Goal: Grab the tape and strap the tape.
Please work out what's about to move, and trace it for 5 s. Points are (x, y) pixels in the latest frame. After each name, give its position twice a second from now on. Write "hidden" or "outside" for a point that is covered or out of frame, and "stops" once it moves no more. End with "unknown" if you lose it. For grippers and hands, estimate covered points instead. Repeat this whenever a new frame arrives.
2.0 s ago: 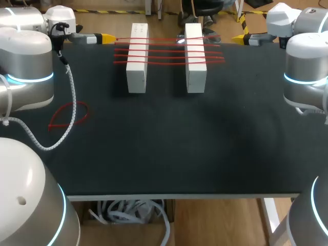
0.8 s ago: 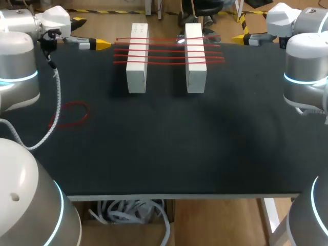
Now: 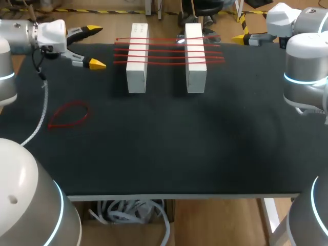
robot's left gripper: (104, 46) (104, 54) (105, 58) (107, 59) (110, 60) (111, 61) (112, 62) (113, 62) (113, 62) (111, 58) (113, 53)

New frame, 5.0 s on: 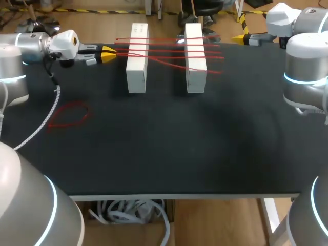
red zip tie: (169, 64) (168, 64) (167, 64) (167, 65) (176, 61) (172, 61) (172, 60) (174, 53) (178, 44) (180, 37) (178, 39)
robot's left gripper: (113, 53) (115, 48) (114, 47) (115, 47) (119, 49) (116, 52) (112, 52) (114, 45) (116, 37) (116, 33) (116, 33)

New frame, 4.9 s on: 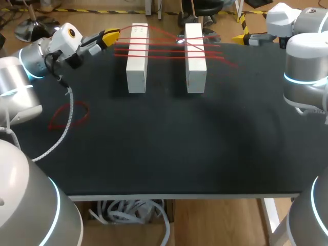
robot's right gripper: (249, 27) (249, 27) (257, 25) (263, 32) (256, 43) (242, 57) (231, 58) (223, 61) (218, 59) (219, 60) (222, 60)

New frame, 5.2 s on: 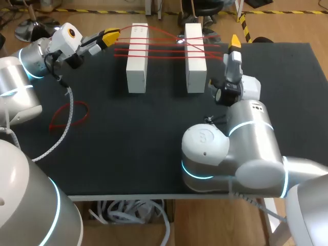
red zip tie: (178, 39) (179, 38) (180, 37) (181, 37) (181, 37) (182, 35) (183, 33) (183, 32) stops
robot's left gripper: (116, 33) (116, 33) (116, 33) (116, 33) (116, 33) (116, 33) (116, 33) (116, 33) (116, 33) (115, 26) (115, 20)
robot's right gripper: (222, 59) (224, 52) (224, 47) stops

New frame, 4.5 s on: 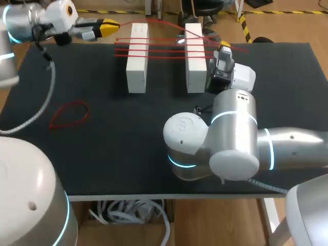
red zip tie: (183, 31) (184, 30) (184, 29) (184, 32) (181, 48) (181, 49) (181, 49) (180, 45) (180, 41) (176, 40) (172, 41)
robot's left gripper: (115, 26) (115, 20) (114, 19) (121, 22) stops
robot's right gripper: (223, 46) (223, 46) (223, 46) (223, 46) (223, 46) (223, 46) (223, 46) (221, 47) (224, 29) (214, 7) (202, 8)

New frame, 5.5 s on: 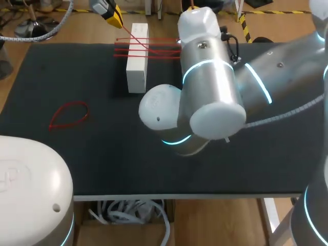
red zip tie: (170, 44) (167, 45) (166, 45) (166, 45) (167, 44) (169, 39) (170, 32) (168, 27) (167, 26) (163, 24) (159, 24)
robot's right gripper: (193, 11) (186, 13) (185, 14) (185, 14) (185, 14) (189, 15) (186, 10) (174, 6) (171, 4) (163, 3) (156, 2)

